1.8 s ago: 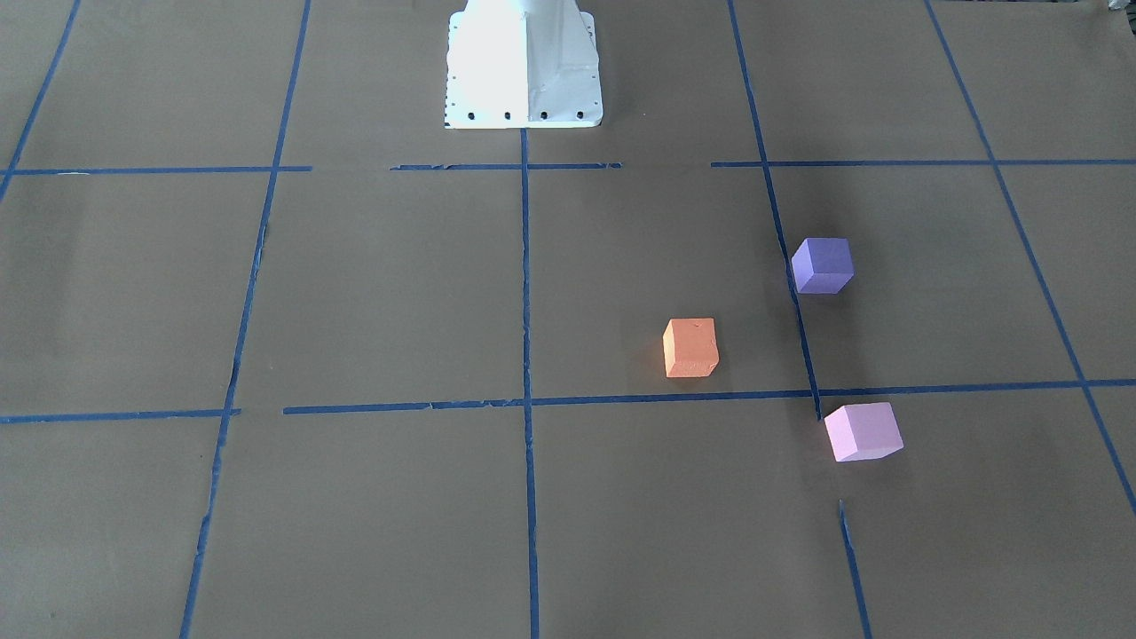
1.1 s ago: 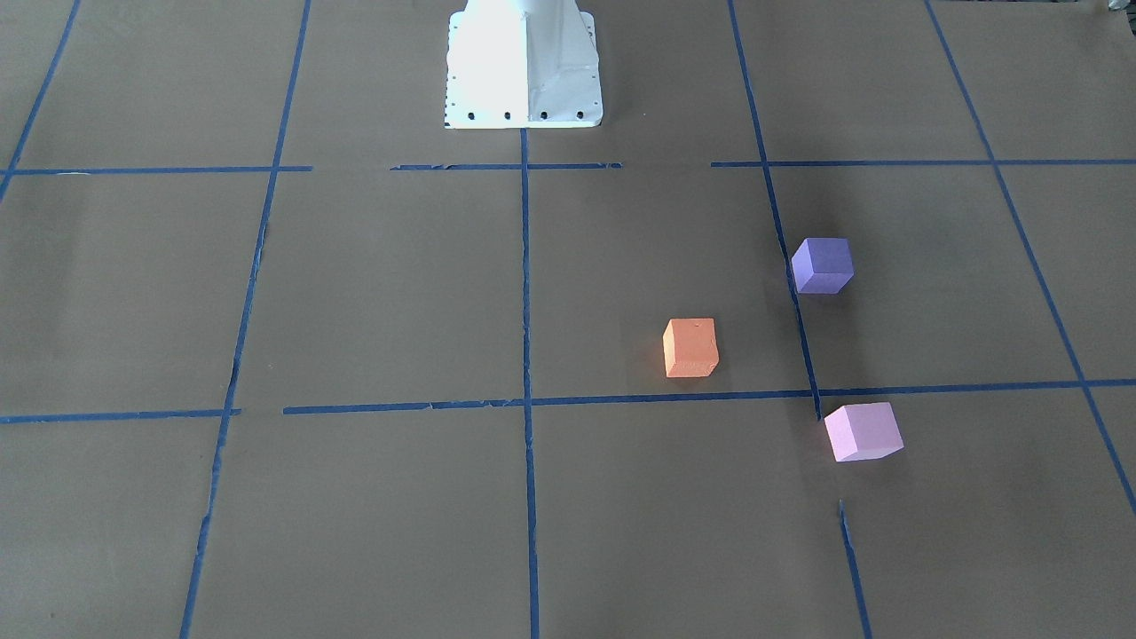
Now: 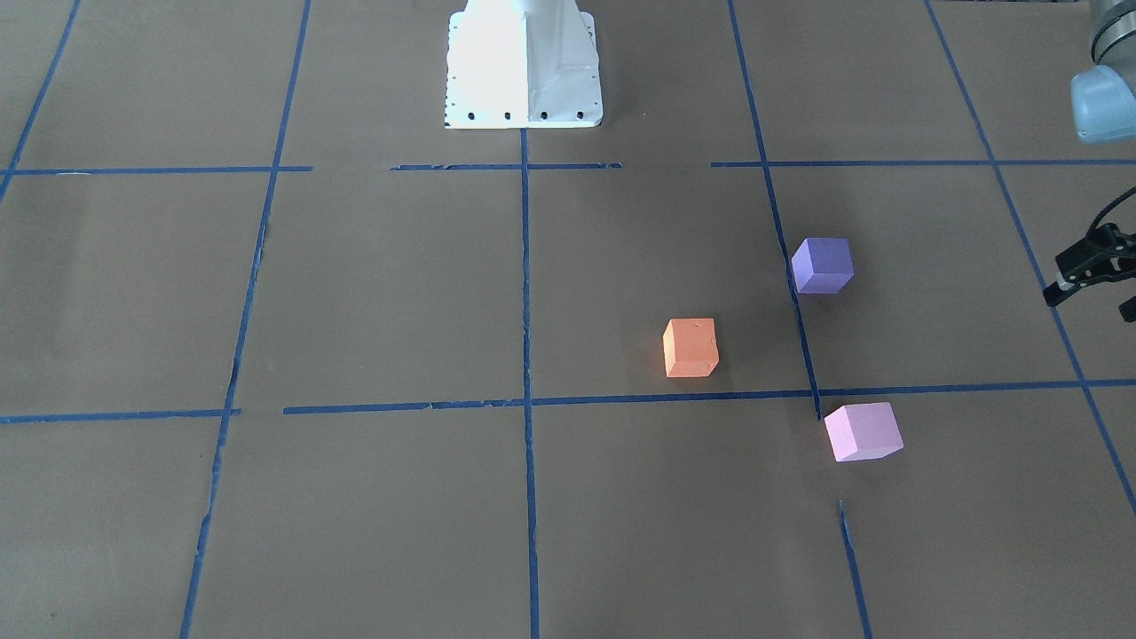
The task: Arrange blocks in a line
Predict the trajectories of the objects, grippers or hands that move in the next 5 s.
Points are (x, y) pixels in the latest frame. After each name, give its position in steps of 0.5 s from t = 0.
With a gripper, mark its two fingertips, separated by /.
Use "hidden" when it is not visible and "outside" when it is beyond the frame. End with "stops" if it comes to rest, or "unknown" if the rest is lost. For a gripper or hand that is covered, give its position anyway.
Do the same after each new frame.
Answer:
robot's left gripper: (1119, 318)/(1048, 302) (952, 324)/(883, 308) (822, 320)/(756, 305) (743, 315)/(681, 303) (729, 323)/(666, 316) (723, 334)/(661, 332) (727, 342)/(666, 341) (723, 352)/(661, 351) (714, 352)/(654, 350) (712, 353)/(659, 352) (709, 354)/(672, 353)

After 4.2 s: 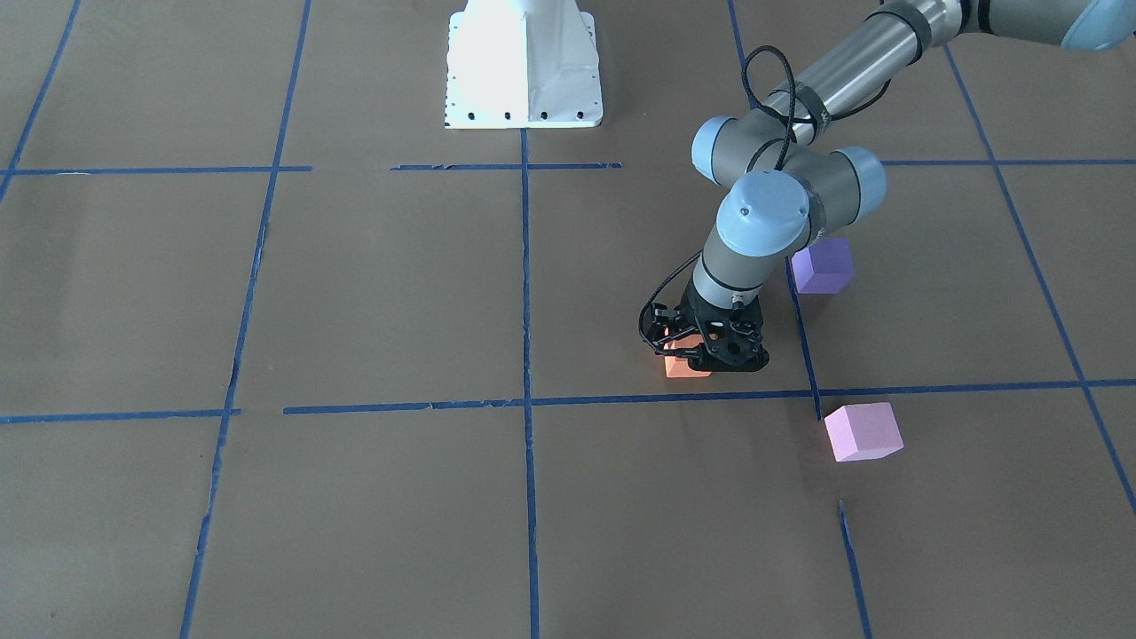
orange block: (690, 348) (692, 349) (731, 343) (796, 331) (857, 320) (859, 333) (860, 345) (850, 348) stops
robot's left gripper: (714, 351)/(655, 350) (705, 355)/(665, 354) (731, 349)/(693, 348) (827, 337)/(788, 335) (868, 326)/(831, 324) (874, 341)/(838, 339) (869, 352)/(835, 351) (860, 355)/(826, 354) stops

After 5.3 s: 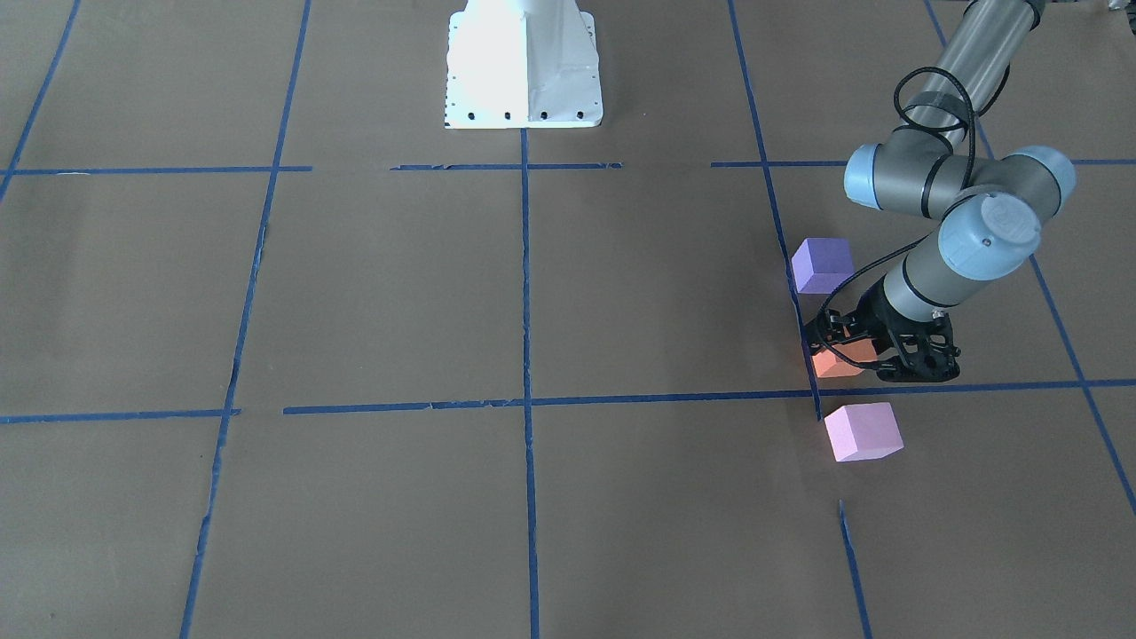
robot's left gripper: (867, 353)/(812, 352) (869, 352)/(811, 350) (886, 341)/(825, 338) (947, 322)/(880, 322) (1096, 327)/(1022, 318) outside outside outside outside outside outside

